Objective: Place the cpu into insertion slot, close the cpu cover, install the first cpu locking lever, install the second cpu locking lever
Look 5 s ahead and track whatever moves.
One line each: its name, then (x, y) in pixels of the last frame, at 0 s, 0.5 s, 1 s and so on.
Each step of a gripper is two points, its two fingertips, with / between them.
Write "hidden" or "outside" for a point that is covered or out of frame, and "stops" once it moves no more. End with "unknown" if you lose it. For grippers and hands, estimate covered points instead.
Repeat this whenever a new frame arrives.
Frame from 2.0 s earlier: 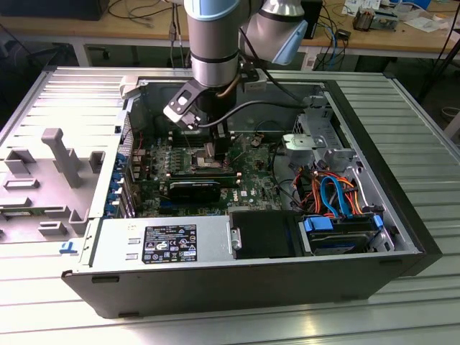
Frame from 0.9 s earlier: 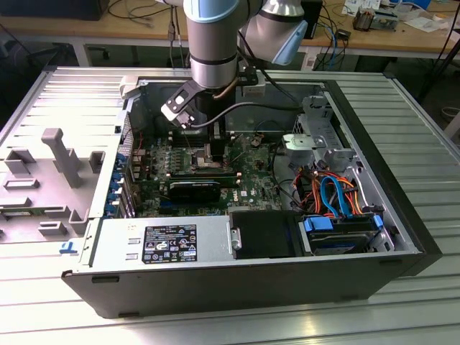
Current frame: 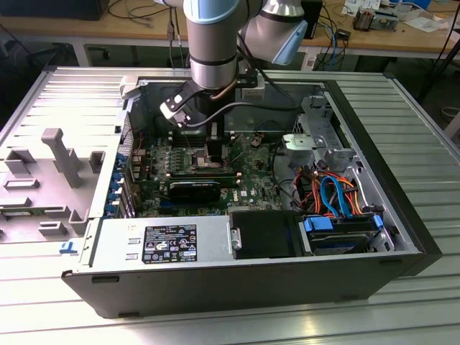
gripper: (216, 160)/(217, 146) (216, 160)/(217, 146) (215, 160)/(217, 146) (216, 159)/(216, 145) (213, 159)/(213, 145) (211, 161)/(211, 147) (210, 163)/(210, 149) (210, 165)/(210, 150) stops

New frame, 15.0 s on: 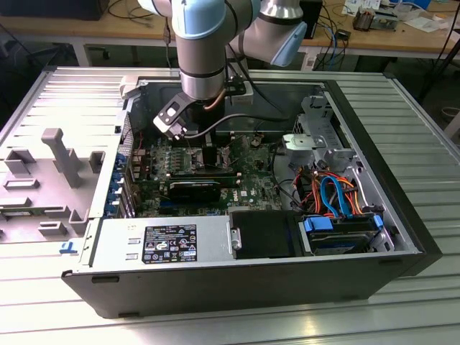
gripper: (210, 167)/(207, 149) (210, 167)/(207, 149) (210, 166)/(208, 148) (211, 166)/(208, 148) (211, 164)/(208, 146) (211, 161)/(208, 143) (212, 160)/(210, 147) (213, 155)/(213, 154) (214, 151)/(214, 151) (214, 148)/(214, 148) (216, 147)/(216, 147)

